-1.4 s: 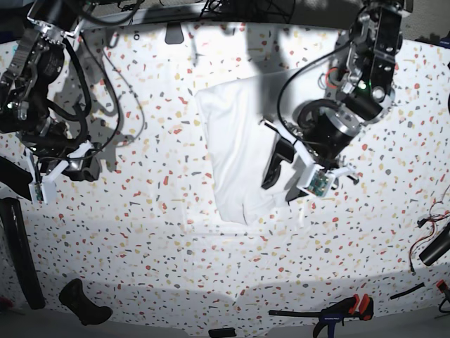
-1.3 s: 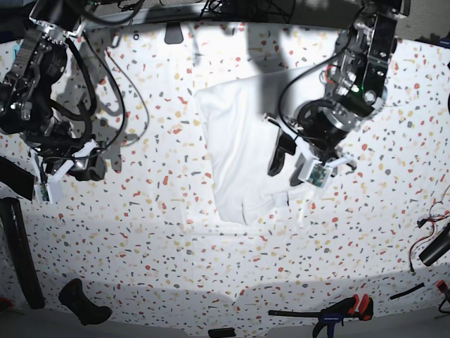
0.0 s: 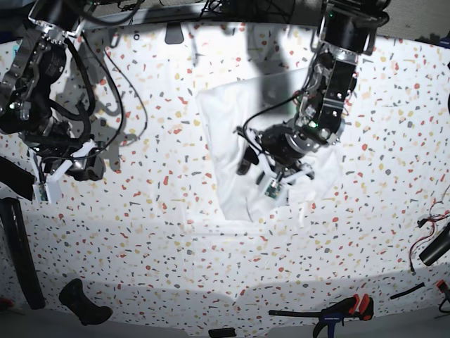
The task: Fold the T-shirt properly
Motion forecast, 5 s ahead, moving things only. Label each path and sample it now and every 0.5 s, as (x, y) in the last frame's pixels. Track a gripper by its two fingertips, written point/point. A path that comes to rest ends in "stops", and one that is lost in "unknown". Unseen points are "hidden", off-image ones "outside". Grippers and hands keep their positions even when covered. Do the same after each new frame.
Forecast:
robot's left gripper: (259, 181)/(244, 172) (282, 229)/(263, 221) (379, 239)/(362, 236) (339, 225)/(325, 215) (359, 281)/(350, 277) (409, 253)/(408, 253) (422, 131)/(421, 131) outside (439, 30)/(438, 30) (401, 6)/(401, 6) outside
robot's right gripper: (103, 187)/(91, 191) (103, 187)/(91, 191) (103, 187)/(91, 190) (103, 186)/(91, 189) (105, 183)/(94, 186) (108, 174)/(95, 180) (63, 108)/(49, 113) (8, 68)/outside outside (53, 34)/(40, 36) outside

